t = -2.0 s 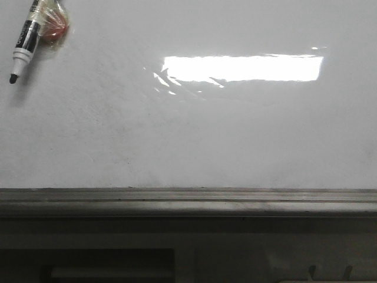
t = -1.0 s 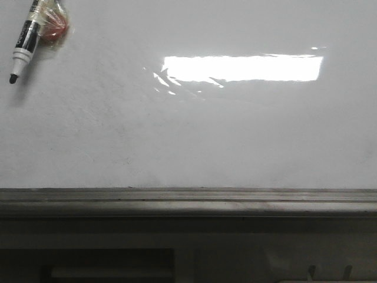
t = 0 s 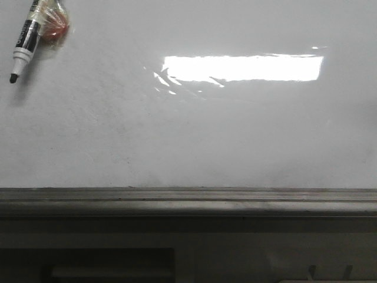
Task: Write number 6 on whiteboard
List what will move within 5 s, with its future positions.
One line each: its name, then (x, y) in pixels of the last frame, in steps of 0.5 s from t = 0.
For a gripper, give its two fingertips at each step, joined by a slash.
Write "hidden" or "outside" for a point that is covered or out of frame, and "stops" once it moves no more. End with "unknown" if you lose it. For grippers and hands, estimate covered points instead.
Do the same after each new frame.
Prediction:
marker with taped red magnet: (39, 25) (39, 25) (39, 25) (45, 29) (81, 49) (128, 52) (134, 47) (134, 45) (132, 25) hidden (219, 4)
left gripper: outside outside (47, 28)/(28, 40) (52, 35)/(35, 46) (80, 67)/(63, 72) (119, 87)/(99, 91) (126, 80)/(105, 84) (117, 64)/(90, 68) (88, 0)/(35, 0) outside outside
right gripper: outside outside outside outside (310, 16)/(340, 38) (197, 0)/(220, 9) (150, 3)/(173, 27) (145, 12)/(169, 26) (158, 0)/(176, 2) outside outside

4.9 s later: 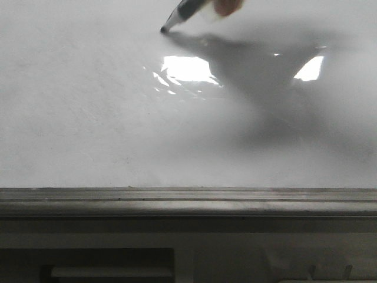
marker with taped red magnet: (209, 0) (255, 18) (193, 15) (171, 5) (158, 9) (157, 13) (82, 4) (37, 15) (40, 20) (42, 24) (42, 24)
left gripper: outside outside outside outside (138, 36)/(115, 40) (141, 50)/(118, 53) (88, 18)/(69, 22) (46, 32)/(29, 40) (59, 40)/(39, 52) (68, 19)/(11, 45) outside
right gripper: outside (274, 0)/(289, 6) (213, 0)/(226, 1) outside outside outside outside outside outside outside outside

